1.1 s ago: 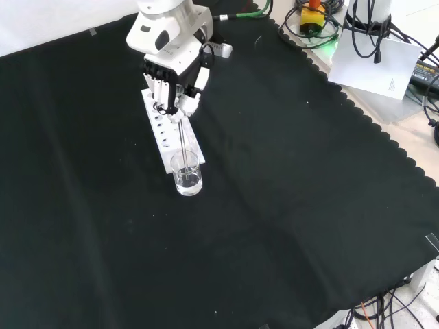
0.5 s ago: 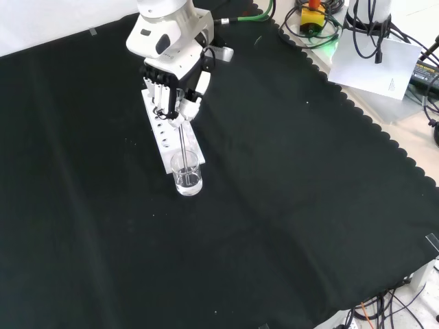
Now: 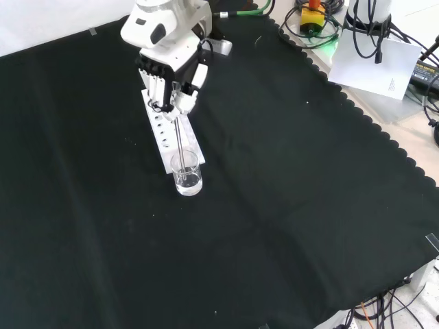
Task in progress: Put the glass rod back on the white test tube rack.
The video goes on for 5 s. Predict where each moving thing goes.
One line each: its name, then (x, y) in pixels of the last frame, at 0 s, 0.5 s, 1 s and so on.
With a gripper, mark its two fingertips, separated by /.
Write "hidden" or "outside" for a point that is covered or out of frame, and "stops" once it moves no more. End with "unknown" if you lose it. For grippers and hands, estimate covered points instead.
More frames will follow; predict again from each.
glass rod: (180, 144) (174, 128) (160, 100) (147, 75) (137, 61) (131, 50) (136, 46) (145, 45) (145, 42) (143, 48) (143, 52)
white robot gripper: (170, 117)/(181, 112) (164, 96)/(176, 92) (150, 67)/(162, 63) (136, 42)/(149, 39) (125, 27)/(138, 26) (119, 15)/(132, 15) (123, 11)/(136, 12) (132, 10)/(145, 11) (132, 6)/(145, 8) (131, 14)/(143, 14) (130, 19)/(142, 18)

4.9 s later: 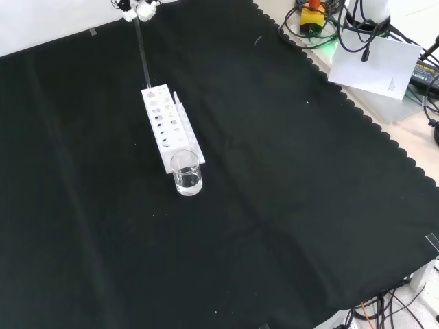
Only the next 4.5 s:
glass rod: (143, 52) (142, 53) (142, 56) (145, 64) (146, 72) (148, 77) (150, 81) (151, 85) (149, 86) (148, 88)
white robot gripper: (130, 19)/(143, 18) (129, 19)/(141, 19) (129, 23)/(141, 22) (132, 31)/(144, 29) (132, 39)/(144, 38) (135, 45)/(147, 44) (138, 52)/(149, 49) (138, 57)/(152, 54) (131, 55)/(153, 52) (124, 53)/(155, 51)

